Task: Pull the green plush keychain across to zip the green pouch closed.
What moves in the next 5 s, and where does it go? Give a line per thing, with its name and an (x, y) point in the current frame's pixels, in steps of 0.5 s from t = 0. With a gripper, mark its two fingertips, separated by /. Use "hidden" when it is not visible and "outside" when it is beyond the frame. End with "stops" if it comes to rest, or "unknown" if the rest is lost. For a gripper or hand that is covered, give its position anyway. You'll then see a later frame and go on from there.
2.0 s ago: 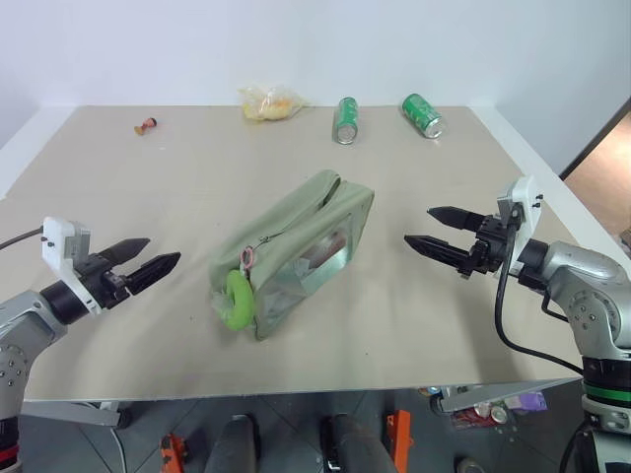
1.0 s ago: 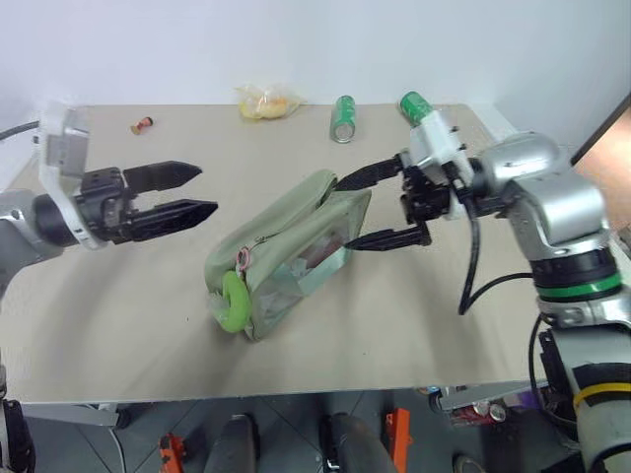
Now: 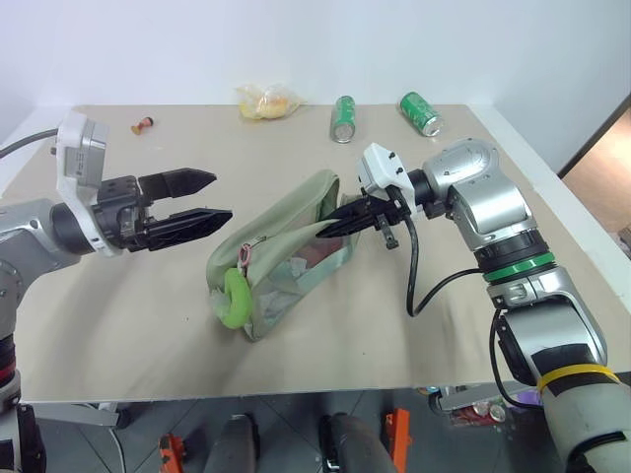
green zippered pouch: (286, 253) (295, 222) (299, 214) (295, 221) (295, 229) stops
green plush keychain: (234, 298) (222, 225) (213, 192) (211, 203) (203, 228) (201, 226) (199, 224) (198, 223) (204, 217) (203, 223) (203, 222)
left gripper: (217, 177)/(234, 214) (204, 185)/(222, 212) (197, 189)/(215, 211) (199, 182)/(219, 208) (220, 175)/(238, 208) (225, 178)/(242, 210) (231, 180)/(246, 212) (175, 194)/(196, 210) (187, 210)/(209, 232) (199, 227)/(211, 239) (204, 226)/(208, 229)
right gripper: (321, 219)/(315, 236) (328, 183)/(319, 200) (326, 171)/(315, 187) (321, 171)/(311, 191) (324, 134)/(321, 168) (348, 166)/(341, 193) (373, 198)/(362, 218) (371, 202)/(361, 214) (371, 206)/(361, 218) stops

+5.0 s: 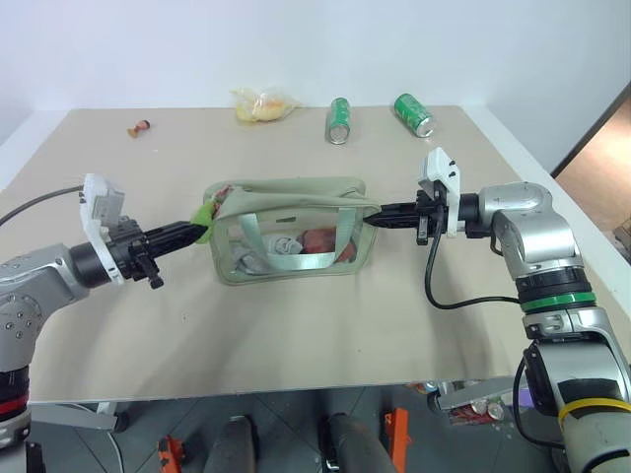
green plush keychain: (203, 222) (247, 190) (276, 172) (260, 171) (272, 186) (265, 190) (249, 192) stops
left gripper: (204, 226)/(208, 229) (246, 190)/(252, 195) (275, 168)/(285, 187) (256, 166)/(275, 209) (269, 180)/(282, 228) (250, 173)/(257, 223) (205, 163)/(216, 207) (182, 206)/(200, 236) (208, 220)/(224, 247) (216, 223)/(224, 231) (220, 224)/(226, 228)
right gripper: (373, 208)/(363, 220) (373, 207)/(363, 219) (373, 207)/(363, 219) (373, 207)/(363, 219) (371, 207)/(361, 219) (369, 207)/(359, 219) (367, 207)/(357, 219) (366, 207)/(356, 219) (366, 207)/(356, 219) (367, 207)/(357, 219) (377, 173)/(365, 198)

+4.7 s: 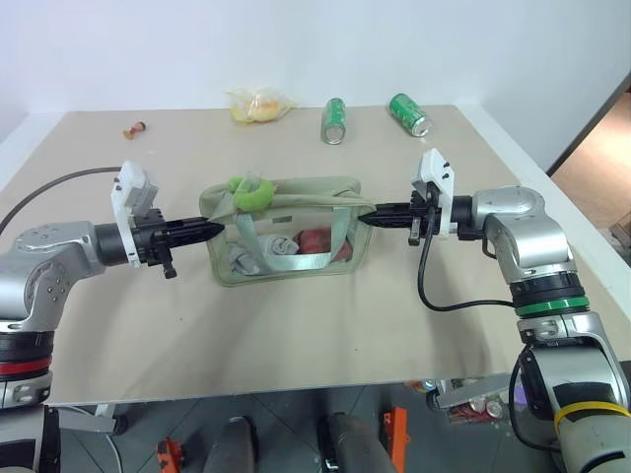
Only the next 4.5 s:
green zippered pouch: (286, 230) (288, 230) (292, 231) (299, 231) (299, 230) (301, 229) (302, 227) (309, 229) (313, 233) (308, 238)
green plush keychain: (251, 193) (253, 194) (257, 194) (265, 194) (270, 191) (297, 173) (323, 155) (382, 166) (408, 209) (387, 246)
left gripper: (219, 224)/(225, 228) (220, 224)/(226, 228) (223, 223)/(229, 227) (229, 223)/(235, 227) (231, 223)/(237, 227) (232, 222)/(238, 226) (233, 222)/(238, 226) (237, 224)/(243, 228) (241, 227)/(247, 231) (238, 228)/(245, 232)
right gripper: (367, 207)/(357, 219) (384, 150)/(370, 185) (359, 131)/(349, 184) (272, 170)/(277, 232) (263, 167)/(267, 224) (294, 157)/(295, 194) (326, 147)/(324, 164) (385, 165)/(384, 176) (407, 210)/(407, 218) (385, 244)/(383, 252)

